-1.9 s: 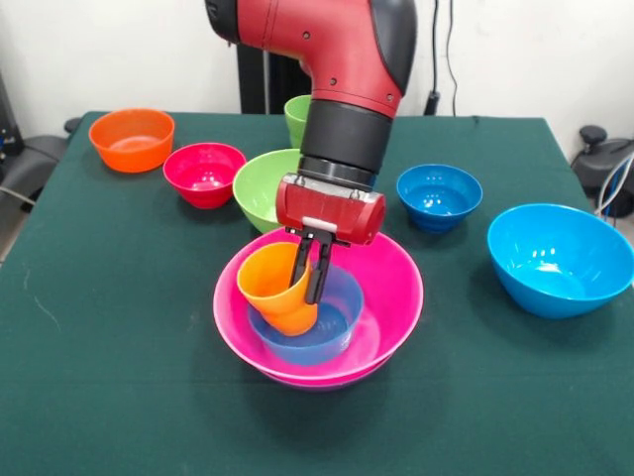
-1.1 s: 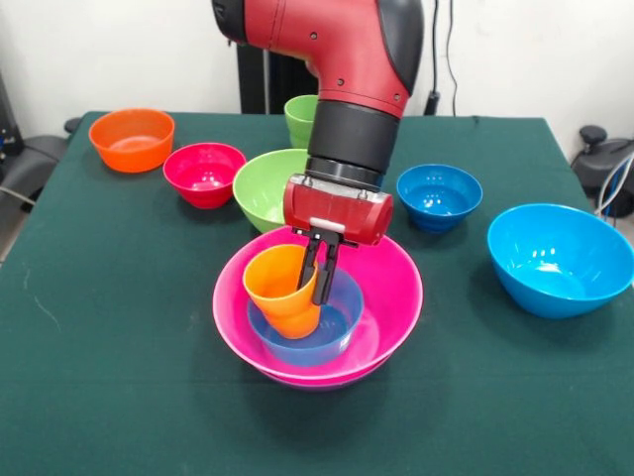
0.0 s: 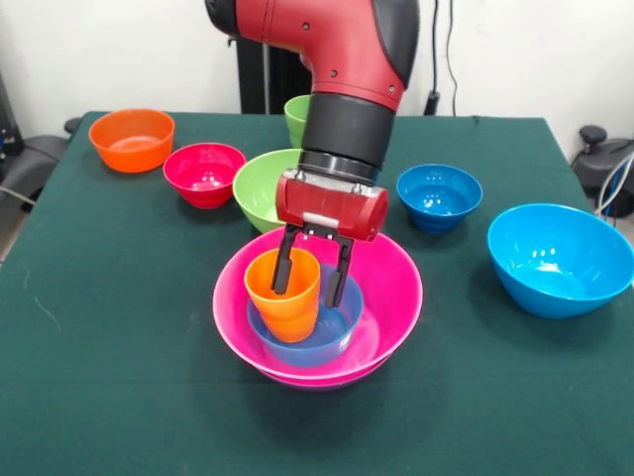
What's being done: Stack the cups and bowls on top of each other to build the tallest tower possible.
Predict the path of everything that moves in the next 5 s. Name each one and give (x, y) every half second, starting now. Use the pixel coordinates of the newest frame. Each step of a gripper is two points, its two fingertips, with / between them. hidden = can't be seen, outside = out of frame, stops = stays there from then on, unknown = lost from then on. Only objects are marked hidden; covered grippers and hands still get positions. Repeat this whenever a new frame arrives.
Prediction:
gripper: (326, 305)/(287, 294) (325, 296)/(285, 284) (315, 269)/(273, 256) (301, 222)/(259, 209) (278, 154)/(238, 142) (298, 103)/(259, 93) (358, 90)/(318, 81) (365, 93)/(329, 85) (340, 102)/(311, 92) (338, 107)/(311, 97) (369, 120)/(341, 112)

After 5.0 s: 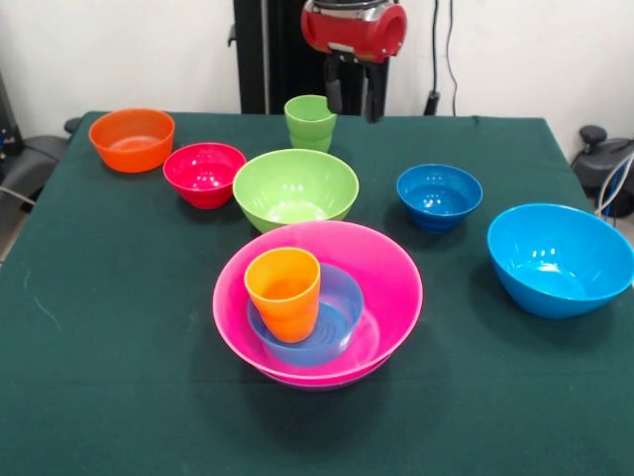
gripper: (369, 120)/(341, 112) (393, 128)/(364, 121) (401, 131)/(371, 124) (395, 132)/(365, 125) (363, 131)/(334, 124) (349, 132)/(320, 125) (359, 142)/(332, 135) (360, 133)/(333, 126) (337, 90)/(310, 83) (314, 56)/(288, 48) (321, 54)/(296, 45)

